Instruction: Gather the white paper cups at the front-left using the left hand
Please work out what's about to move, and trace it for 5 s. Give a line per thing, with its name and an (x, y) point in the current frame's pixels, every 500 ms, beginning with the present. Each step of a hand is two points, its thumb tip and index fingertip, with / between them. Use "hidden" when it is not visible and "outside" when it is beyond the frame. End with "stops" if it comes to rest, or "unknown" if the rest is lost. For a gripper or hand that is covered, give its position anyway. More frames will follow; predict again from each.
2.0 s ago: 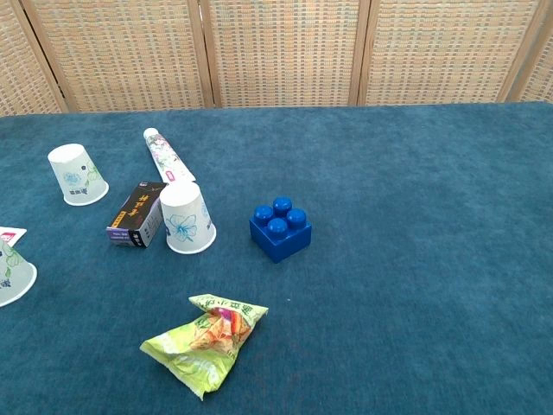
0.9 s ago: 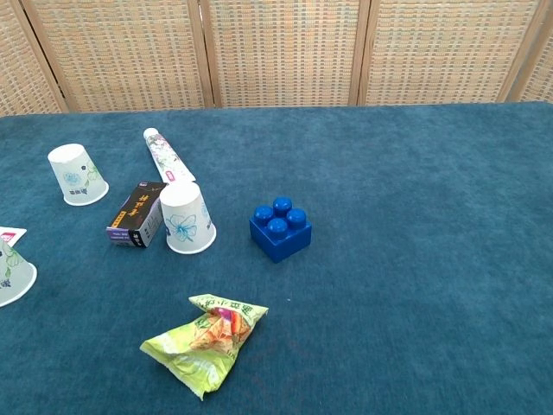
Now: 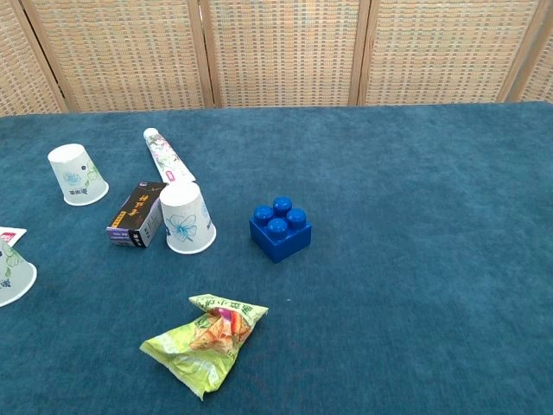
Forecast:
white paper cup with blue flower: (187, 218) (187, 218) (187, 218) (187, 218) (185, 220) (190, 212) (138, 179) (41, 227) (33, 265) (26, 278) (31, 284)
left robot hand: outside (59, 185)/(114, 109) (133, 211)/(179, 151) (158, 220)/(193, 173) (168, 225)/(191, 188) (171, 218)/(192, 181) (107, 187)/(141, 144) (2, 238)/(43, 194) (0, 272)/(33, 235) (0, 282)/(33, 243) (0, 264)/(53, 208)

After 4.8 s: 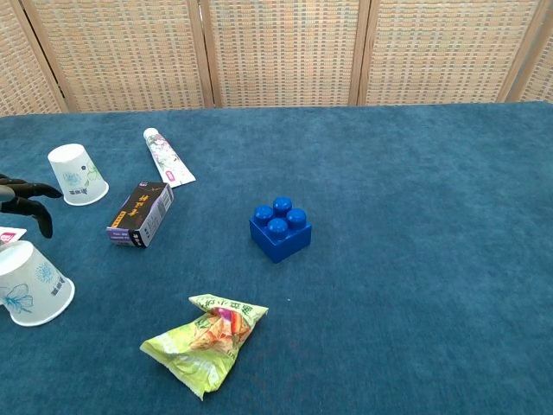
white paper cup with green flower: (78, 175) (78, 175) (78, 175) (78, 175) (78, 175) (78, 175) (78, 175) (75, 179) (61, 183) (61, 169) (32, 145)
left robot hand: (0, 281)/(48, 237) (0, 238)/(59, 165) (0, 156)/(45, 76) (11, 137)/(47, 71) (29, 156)/(58, 103) (46, 176)/(70, 134) (62, 181)/(79, 146) (70, 182)/(82, 156) (51, 182)/(63, 159) (46, 169)/(59, 145) (19, 143)/(26, 114)

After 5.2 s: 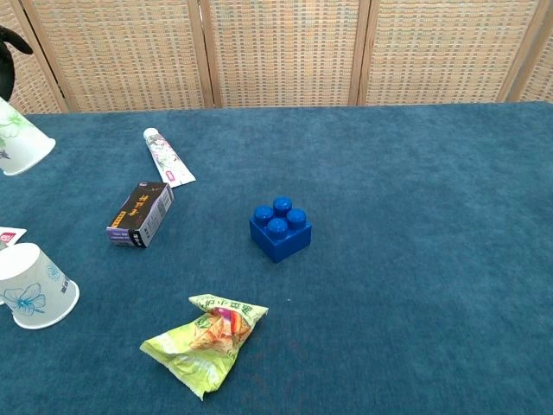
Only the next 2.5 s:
white paper cup with green flower: (10, 137) hidden hidden (0, 221) stops
left robot hand: (0, 134)/(3, 102) outside (0, 220)/(0, 177) (0, 220)/(0, 172) (0, 212)/(36, 149) (0, 134)/(32, 46)

